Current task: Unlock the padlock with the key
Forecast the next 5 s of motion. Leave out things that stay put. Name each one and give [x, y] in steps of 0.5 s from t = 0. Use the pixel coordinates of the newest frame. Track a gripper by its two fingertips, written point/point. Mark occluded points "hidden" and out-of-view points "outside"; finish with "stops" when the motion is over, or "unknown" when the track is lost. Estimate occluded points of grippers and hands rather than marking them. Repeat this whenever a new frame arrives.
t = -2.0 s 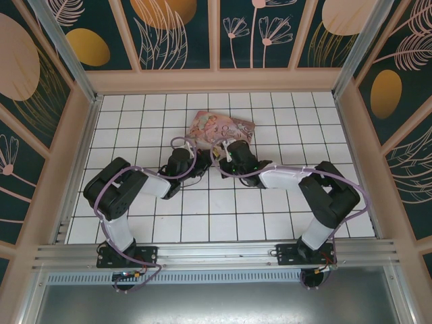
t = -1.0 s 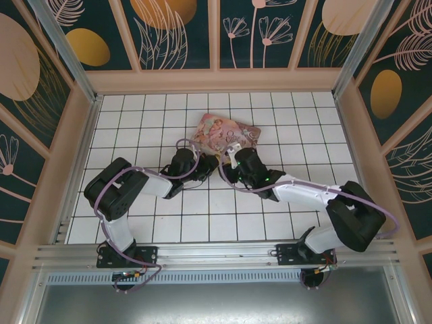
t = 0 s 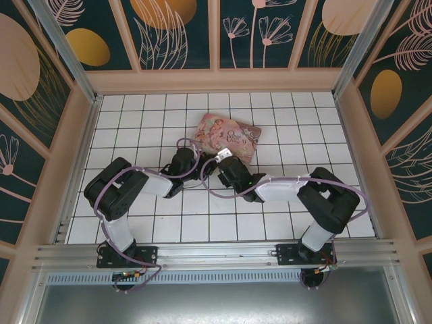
robot's left gripper: [221, 162]/[222, 161] [220, 160]/[221, 159] [219, 160]/[220, 159] [219, 164]/[219, 163] [212, 163]/[220, 156] [200, 139]/[213, 132] [199, 135]/[212, 128] [200, 135]/[213, 128] [199, 133]/[213, 127] [195, 130]/[211, 125] [190, 127]/[208, 124]
robot's right gripper: [226, 167]/[230, 164] [225, 164]/[226, 163] [219, 167]/[225, 164] [223, 168]/[230, 168] [233, 146]/[239, 147] [229, 158]/[234, 159] [223, 154]/[228, 155] [222, 158]/[225, 158] [222, 155]/[222, 155] [225, 158]/[230, 159] [219, 157]/[225, 157]

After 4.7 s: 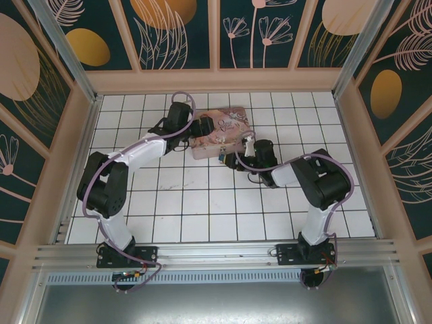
pink illustrated box: [221, 132] [220, 132] [220, 132] [221, 132] [223, 132] [227, 130] [230, 127] [234, 124] [235, 123] [232, 122] [229, 124]
small blue padlock: [222, 156] [222, 155] [220, 156] [222, 156] [225, 155] [230, 151] [236, 146] [245, 142] [248, 143] [251, 145] [250, 159]
small silver key: [223, 163] hidden [218, 163] [218, 163] [221, 162] [225, 159] [232, 154] [240, 149] [242, 150] [246, 152] [242, 164]
robot's left gripper: [193, 128]/[210, 124] [190, 128]/[207, 124] [189, 128]/[206, 126] [185, 135]/[202, 136] [187, 135]/[204, 136] [194, 133]/[209, 134] [196, 131]/[210, 132] [202, 130]/[215, 131] [203, 130]/[216, 131] [201, 128]/[215, 129] [193, 134]/[214, 135]
robot's right gripper: [225, 158]/[231, 159] [219, 157]/[225, 157] [222, 157]/[223, 157] [224, 158]/[224, 158] [228, 157]/[228, 157] [234, 152]/[234, 152] [237, 148]/[237, 148] [247, 141]/[247, 141] [250, 137]/[250, 137] [258, 138]/[258, 138] [253, 158]/[260, 163]

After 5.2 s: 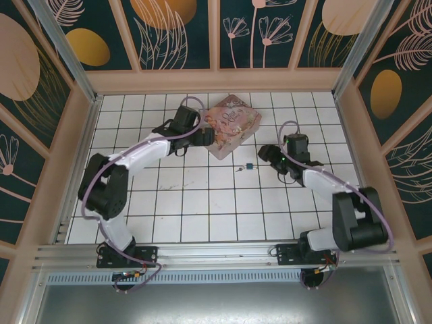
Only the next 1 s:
robot's left gripper: [187, 134]/[209, 135] [127, 127]/[153, 122] [113, 157]/[137, 152]
robot's right gripper: [261, 153]/[270, 160] [292, 120]/[313, 130] [297, 151]/[319, 158]

